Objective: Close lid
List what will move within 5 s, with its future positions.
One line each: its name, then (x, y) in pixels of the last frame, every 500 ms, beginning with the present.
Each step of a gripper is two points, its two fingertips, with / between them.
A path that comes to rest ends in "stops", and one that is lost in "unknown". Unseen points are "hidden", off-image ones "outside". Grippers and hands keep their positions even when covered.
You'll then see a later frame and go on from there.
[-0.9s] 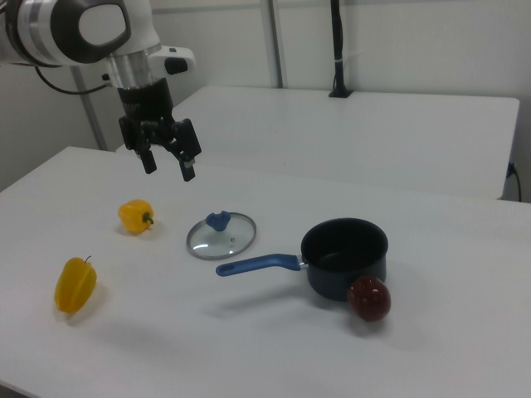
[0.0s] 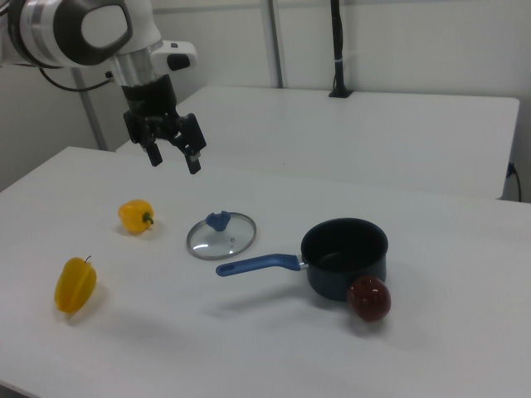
glass lid with blue knob: (221, 235) (221, 235) (221, 235) (221, 235) (221, 235) (221, 235) (222, 228) (232, 209) (252, 199) (285, 214) (317, 229)
black robot gripper: (157, 164)/(195, 172) (173, 178)/(208, 187) (189, 192)/(221, 201) (199, 204)/(228, 213) (204, 212)/(228, 219) (208, 221)/(228, 226) (209, 215)/(228, 220) (219, 195)/(238, 200) (239, 183)/(258, 189) (272, 198)/(291, 205) (305, 214)/(324, 220)

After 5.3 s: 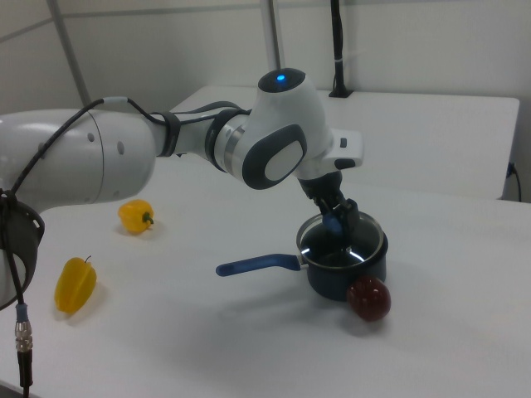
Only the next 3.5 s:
black robot gripper: (327, 224)/(347, 231) (326, 225)/(346, 231) (335, 229)/(355, 236) (314, 212)/(339, 222) (290, 192)/(319, 204) (252, 175)/(285, 188) (183, 165)/(219, 174) (136, 158)/(173, 165)

